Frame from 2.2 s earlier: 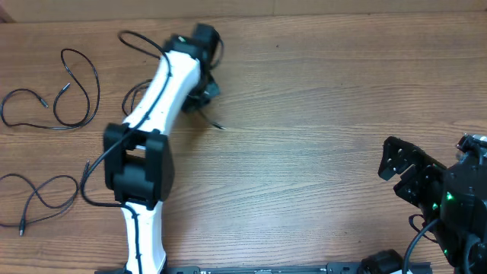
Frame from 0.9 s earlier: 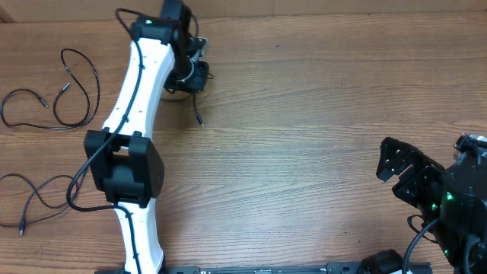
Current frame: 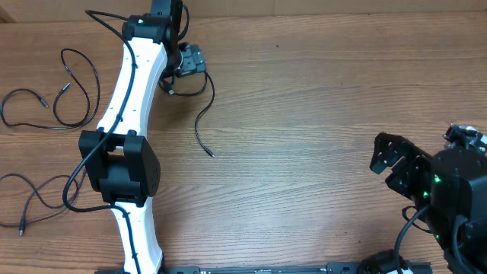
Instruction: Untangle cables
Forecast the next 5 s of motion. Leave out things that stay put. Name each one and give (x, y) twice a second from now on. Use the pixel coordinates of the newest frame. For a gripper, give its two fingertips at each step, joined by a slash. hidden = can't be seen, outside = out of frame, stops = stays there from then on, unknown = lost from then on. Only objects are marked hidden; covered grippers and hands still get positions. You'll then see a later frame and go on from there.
black coiled USB cable: (188, 91) (188, 91) (188, 91) (188, 91) (185, 96) (143, 126) (149, 124) stops
robot's left gripper: (163, 78)/(198, 67) (201, 83)/(224, 73) (206, 88)/(215, 85) (200, 84)/(217, 84) (207, 91)/(207, 91) (153, 119)/(154, 119) (164, 108)/(173, 105) (126, 79)/(161, 60) (131, 73)/(174, 54) (111, 100)/(161, 81) (93, 132)/(140, 108)
robot's right gripper: (381, 138)/(421, 163) (378, 137)/(419, 162) (372, 130)/(414, 155) (359, 123)/(400, 146) (355, 124)/(396, 147) (346, 118)/(385, 140) (343, 121)/(382, 143) (346, 126)/(386, 149) (359, 146)/(399, 168) (363, 145)/(404, 168) (384, 148)/(426, 171)

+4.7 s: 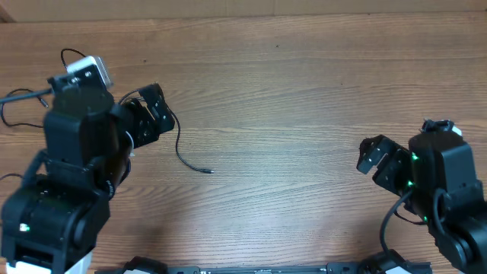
robot's left gripper: (109, 109)/(157, 88) (89, 148)/(133, 122) (93, 161)/(135, 135) (93, 170)/(136, 143) stops
robot's right gripper: (366, 146)/(407, 168) (391, 150)/(435, 170) (413, 179)/(459, 194) (412, 181)/(459, 196) (412, 181)/(459, 196) (412, 181)/(459, 196) (404, 169)/(449, 185) (399, 162)/(438, 178) (379, 144)/(410, 158) (375, 144)/(403, 156) (372, 146)/(398, 158)

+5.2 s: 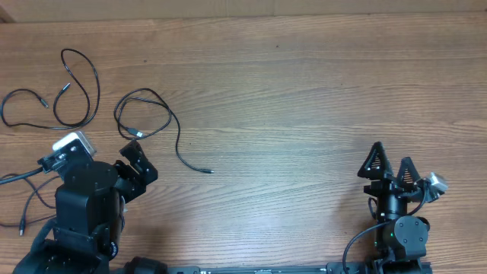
robot's left gripper: (94, 170)/(136, 143) (94, 170)/(136, 143) (94, 170)/(136, 143) (94, 170)/(136, 143) (94, 170)/(136, 143) (94, 170)/(136, 143) (97, 179)/(139, 153) (86, 211)/(116, 181) (121, 171)/(154, 160) (130, 164)/(163, 156) (132, 161)/(173, 161)
robot's right gripper: (378, 145)/(404, 159) (375, 147)/(406, 157) (363, 150)/(401, 154) stops

